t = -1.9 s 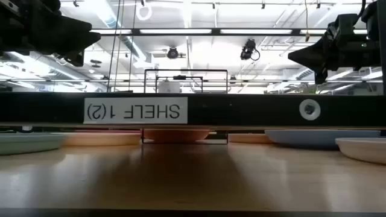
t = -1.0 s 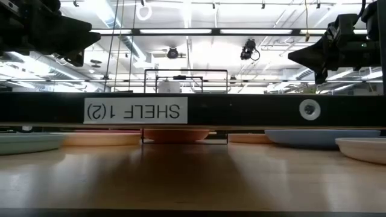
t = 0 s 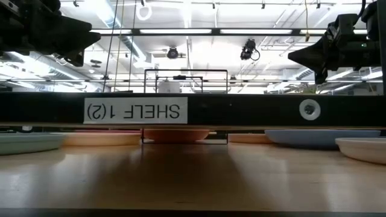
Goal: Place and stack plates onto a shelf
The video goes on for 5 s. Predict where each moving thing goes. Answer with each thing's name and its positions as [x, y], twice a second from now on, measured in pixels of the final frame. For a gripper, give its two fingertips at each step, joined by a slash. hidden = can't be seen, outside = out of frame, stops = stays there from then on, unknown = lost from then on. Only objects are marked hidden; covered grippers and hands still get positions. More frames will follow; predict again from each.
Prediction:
blue plate: [323, 137] [323, 137] [323, 137] [323, 137] [323, 137] [322, 137] [317, 135] [305, 128] [265, 103] [226, 77] hidden
robot's left gripper: [99, 36]/[90, 28] [99, 28]/[90, 18] [95, 26]/[84, 15] [105, 34]/[101, 24] [107, 42]/[106, 33] [107, 39]/[106, 31] [107, 43]/[106, 35] [100, 34]/[92, 24] [104, 40]/[98, 29] [108, 44]/[105, 34] [107, 49]/[103, 42]
robot's right gripper: [287, 56]/[287, 56] [287, 56]/[287, 57] [287, 49]/[287, 49] [278, 84]/[278, 84] [281, 110]/[281, 111] [294, 120]/[292, 120] [311, 149]/[309, 146] [312, 125]/[312, 125] [286, 60]/[286, 60] [238, 73]/[238, 73] [202, 110]/[202, 110]

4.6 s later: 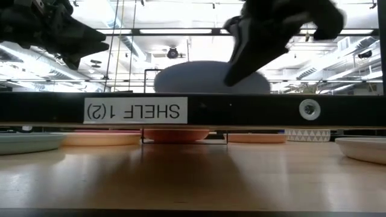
salmon orange plate: [256, 138] [256, 138] [256, 138] [256, 138] [256, 138] [256, 138] [259, 137] [254, 96] [225, 41] [188, 48] [174, 77]
black-framed labelled shelf: [193, 111] [193, 111] [193, 111] [193, 111] [193, 111] [193, 111] [193, 111] [193, 111] [193, 111] [193, 111] [183, 110]
robot's left gripper: [108, 45]/[104, 37] [106, 50]/[103, 42] [106, 51]/[101, 43] [106, 52]/[102, 44] [107, 53]/[103, 46] [107, 54]/[103, 47] [103, 54]/[98, 44] [104, 51]/[99, 41] [103, 31]/[95, 18] [103, 29]/[96, 15] [102, 36]/[95, 24]
robot's right gripper: [226, 83]/[225, 83] [201, 112]/[200, 110] [201, 98]/[198, 93] [248, 66]/[244, 63] [270, 96]/[268, 92] [260, 124]/[258, 120] [264, 142]/[262, 139] [255, 97]/[255, 97] [236, 27]/[236, 27] [248, 37]/[246, 37] [243, 51]/[232, 52]

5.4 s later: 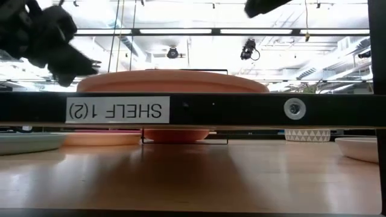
light peach plate: [96, 139] [96, 139] [96, 139] [96, 139] [96, 139] [96, 139] [96, 139] [96, 139] [96, 139] [95, 137] [93, 118]
robot's left gripper: [96, 73]/[91, 64] [92, 107]/[89, 105] [91, 128]/[88, 129] [96, 126]/[93, 126] [98, 124]/[96, 124] [100, 123]/[98, 122] [102, 121]/[101, 119] [110, 119]/[109, 118] [97, 139]/[92, 143] [92, 143]/[91, 144] [87, 106]/[87, 106]
robot's right gripper: [259, 9]/[249, 13] [283, 24]/[278, 25] [285, 50]/[281, 49] [285, 36]/[283, 37] [283, 34]/[281, 35] [279, 25]/[276, 27] [279, 25]/[277, 27] [279, 36]/[276, 37] stops

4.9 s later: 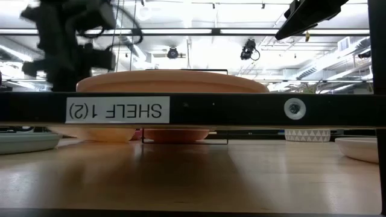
salmon orange plate: [173, 90] [173, 90] [173, 90] [173, 90] [173, 90] [178, 90] [188, 90] stops
light peach plate: [90, 130] [101, 71] [118, 18] [127, 16] [153, 24] [177, 46] [188, 83] stops
sage green plate: [11, 143] [11, 143] [11, 143] [11, 143] [11, 143] [11, 143] [11, 143] [11, 143] [15, 141] [49, 110] [134, 25]
robot's left gripper: [84, 121]/[84, 121] [93, 56]/[93, 56] outside outside [58, 33]/[52, 34] [104, 52]/[91, 54] [68, 28]/[24, 17] [37, 113]/[26, 112] [16, 140]/[6, 144] [17, 111]/[16, 111] [74, 24]/[71, 24]

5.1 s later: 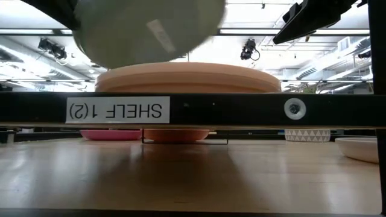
sage green plate: [149, 18] [168, 73] [186, 75] stops
dark teal plate: hidden hidden hidden hidden hidden hidden hidden [62, 45] [111, 54] [160, 64] hidden
robot's left gripper: [80, 25]/[78, 25] [94, 51]/[78, 53] [19, 23]/outside outside outside outside outside [61, 59]/[61, 59] [118, 66]/[119, 65] [139, 88]/[141, 86] [149, 94]/[153, 90]
robot's right gripper: [278, 40]/[274, 41] [277, 39]/[274, 41] [277, 39]/[274, 41] [263, 37]/[259, 40] [258, 55]/[254, 58] [257, 49]/[253, 52] [256, 47]/[252, 50] [256, 46]/[252, 50] [254, 43]/[250, 47] [254, 42]/[250, 45] [258, 41]/[253, 44]

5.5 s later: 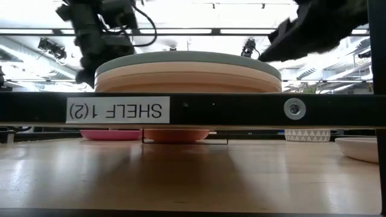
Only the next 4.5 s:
magenta plate: [112, 134] [112, 134] [112, 134] [112, 134] [112, 134] [108, 134] [129, 89] [149, 44] [168, 13] [177, 37]
robot's left gripper: [110, 102]/[115, 98] [83, 98]/[83, 102] [89, 108]/[89, 111] [112, 114]/[114, 116] [107, 131]/[110, 133] [102, 133]/[103, 135] [93, 126]/[93, 126] [127, 47]/[127, 47] outside [143, 39]/[141, 39]
robot's right gripper: [261, 58]/[257, 60] [246, 109]/[246, 108] [233, 107]/[233, 106] [240, 80]/[239, 81] [244, 76]/[242, 77] [243, 75]/[242, 76] [244, 75]/[243, 76] [243, 73]/[241, 74] [258, 52]/[257, 54] [267, 39]/[265, 41]

